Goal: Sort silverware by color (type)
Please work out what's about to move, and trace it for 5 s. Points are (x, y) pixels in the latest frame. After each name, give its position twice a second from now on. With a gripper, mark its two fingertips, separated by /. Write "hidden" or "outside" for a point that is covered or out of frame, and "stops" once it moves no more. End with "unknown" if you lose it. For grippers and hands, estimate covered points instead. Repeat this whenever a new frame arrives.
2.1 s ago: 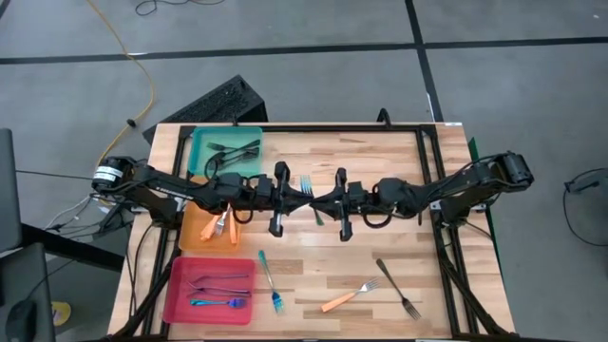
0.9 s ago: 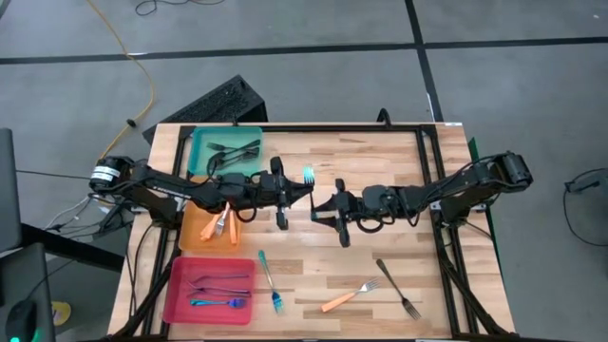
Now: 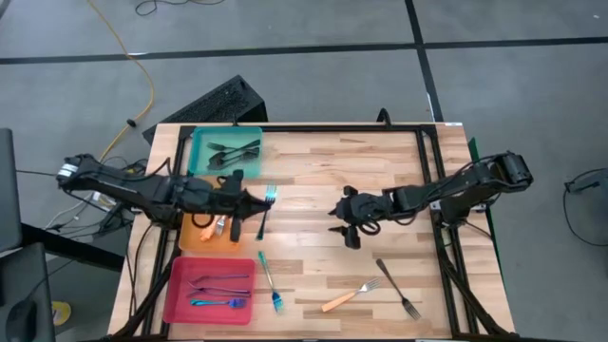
iridescent fork: (266, 212) (243, 252) (221, 272) (206, 287) (207, 295) (213, 303) (214, 308) stops
robot's left gripper: (271, 206)/(271, 206) (251, 247)/(251, 247) (233, 264)/(233, 264) (219, 285)/(219, 285) (223, 292)/(223, 292) (227, 307)/(227, 307) (224, 311)/(224, 311) stops
robot's right gripper: (328, 230)/(329, 215) (331, 213)/(333, 199) (331, 204)/(335, 191) (327, 205)/(331, 193) stops

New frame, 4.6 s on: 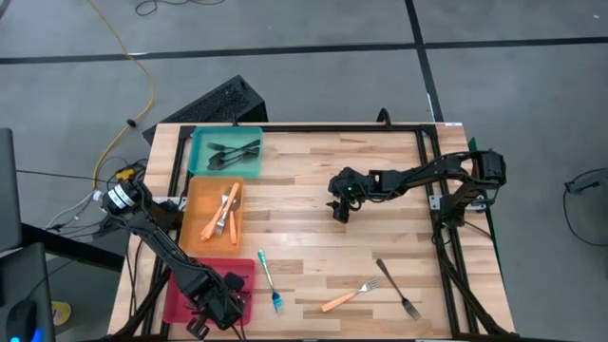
robot's left gripper: (222, 316)/(222, 316) (223, 315)/(223, 315) (224, 313)/(224, 313) (224, 312)/(223, 314) (225, 304)/(220, 312) (246, 272)/(242, 281) (282, 233)/(280, 244) (299, 234)/(297, 244) (306, 242)/(304, 253) stops
robot's right gripper: (326, 205)/(330, 192) (326, 205)/(330, 192) (326, 205)/(330, 192) (326, 205)/(330, 192) (326, 205)/(329, 192) (320, 232)/(317, 218) (337, 271)/(330, 256) (354, 288)/(346, 273) (356, 293)/(349, 278) (352, 299)/(345, 284) (356, 293)/(349, 278)

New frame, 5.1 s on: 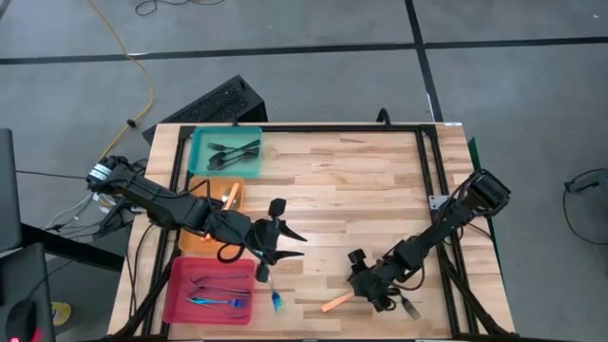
orange-handled fork: (350, 295) (337, 278) (326, 260) (320, 246) (317, 245) (317, 246) (311, 232) (302, 214) (294, 196) (283, 201) (278, 203)
robot's left gripper: (307, 242)/(304, 253) (307, 241)/(304, 252) (306, 234)/(304, 245) (304, 231)/(303, 242) (305, 232)/(303, 243) (305, 233)/(303, 244) (305, 233)/(303, 244) (287, 221)/(287, 231) (267, 203)/(267, 212) (268, 198)/(268, 206) (272, 199)/(272, 208)
robot's right gripper: (356, 289)/(349, 275) (345, 269)/(342, 262) (336, 255)/(335, 254) (329, 236)/(329, 236) (319, 244)/(317, 234) (320, 249)/(318, 237) (318, 240)/(317, 238) (306, 222)/(306, 220) (293, 197)/(294, 195) (283, 203)/(283, 200) (275, 204)/(276, 202)

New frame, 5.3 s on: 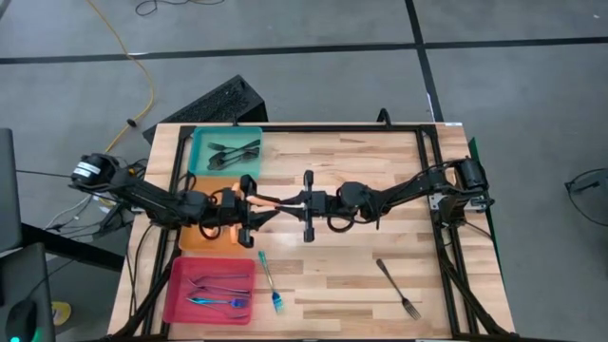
orange-handled fork: (275, 204) (272, 203) (266, 200) (246, 192) (226, 184) (221, 196) (216, 208) (213, 211) stops
robot's left gripper: (280, 201)/(280, 211) (280, 202)/(280, 203) (278, 197)/(278, 199) (281, 188)/(281, 190) (245, 176)/(246, 177) (224, 183)/(225, 183) (212, 193)/(213, 194) (210, 202)/(211, 202) (213, 196)/(214, 196) stops
robot's right gripper: (275, 204)/(275, 202) (275, 205)/(275, 201) (276, 212)/(277, 193) (280, 218)/(281, 200) (295, 226)/(295, 209) (297, 232)/(297, 215) (299, 236)/(299, 219) stops

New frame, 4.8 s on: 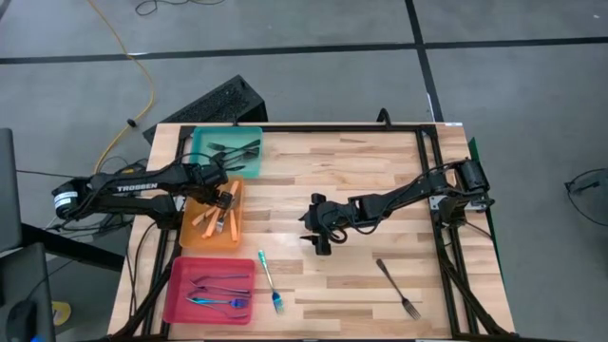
robot's left gripper: (213, 198)/(214, 198) (212, 195)/(215, 197) (215, 194)/(219, 196) (216, 191)/(224, 194) (224, 181)/(231, 186) (263, 173)/(268, 180) (283, 187)/(287, 195) (289, 190)/(292, 199) stops
robot's right gripper: (300, 237)/(299, 220) (300, 237)/(299, 220) (301, 237)/(300, 220) (301, 237)/(300, 220) (320, 235)/(320, 217) (374, 247)/(382, 232) (398, 289)/(407, 274) (395, 288)/(404, 274) (394, 288)/(403, 275) (389, 285)/(398, 271) (393, 285)/(397, 279)

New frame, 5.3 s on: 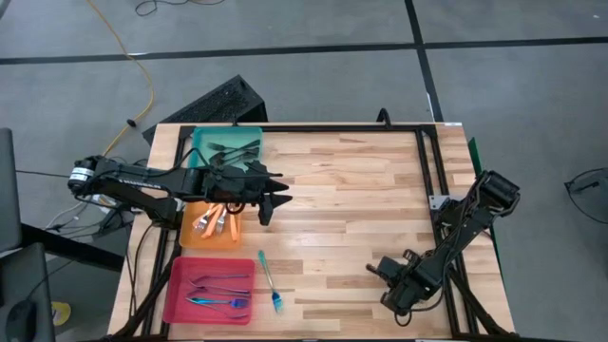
black fork: (392, 282) (369, 215) (343, 216) (327, 215) (325, 212) (324, 210) (320, 207) (296, 204) (272, 201) stops
robot's left gripper: (289, 188)/(292, 197) (307, 198)/(306, 210) (329, 207)/(326, 219) (331, 206)/(327, 218) (330, 208)/(329, 211) (331, 203)/(330, 204) (330, 200)/(330, 201) (322, 188)/(322, 188) (309, 190)/(309, 193) (294, 191)/(295, 201) (279, 183)/(280, 194)
robot's right gripper: (388, 274)/(389, 273) (360, 207)/(360, 206) (338, 215)/(338, 214) (322, 210)/(323, 210) (320, 211)/(321, 208) (323, 214)/(324, 208) (322, 222)/(324, 204) (323, 218)/(327, 202) (314, 216)/(319, 202) (289, 226)/(287, 211) (267, 216)/(262, 203)

